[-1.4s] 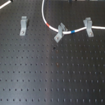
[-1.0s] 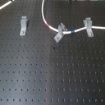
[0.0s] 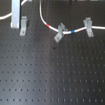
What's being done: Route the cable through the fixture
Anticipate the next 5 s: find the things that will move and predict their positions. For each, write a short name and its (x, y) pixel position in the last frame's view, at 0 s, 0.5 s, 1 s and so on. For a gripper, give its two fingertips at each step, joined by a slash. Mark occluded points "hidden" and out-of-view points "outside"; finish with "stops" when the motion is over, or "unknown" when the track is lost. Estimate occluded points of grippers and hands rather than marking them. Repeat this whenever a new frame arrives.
robot gripper: (30, 1)/(30, 0) (24, 7)/(25, 6) (18, 16)/(19, 15) (15, 18)/(16, 17) (16, 18)/(17, 17) (17, 19)/(18, 18) (17, 20)/(19, 19) (18, 20)/(20, 19) (19, 20)/(21, 19) (20, 20)/(22, 19) (20, 19)/(21, 18)

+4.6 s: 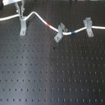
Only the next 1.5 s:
robot gripper: (21, 20)/(22, 19) (19, 19)/(21, 18) (18, 18)/(20, 18) (17, 17)/(18, 17)

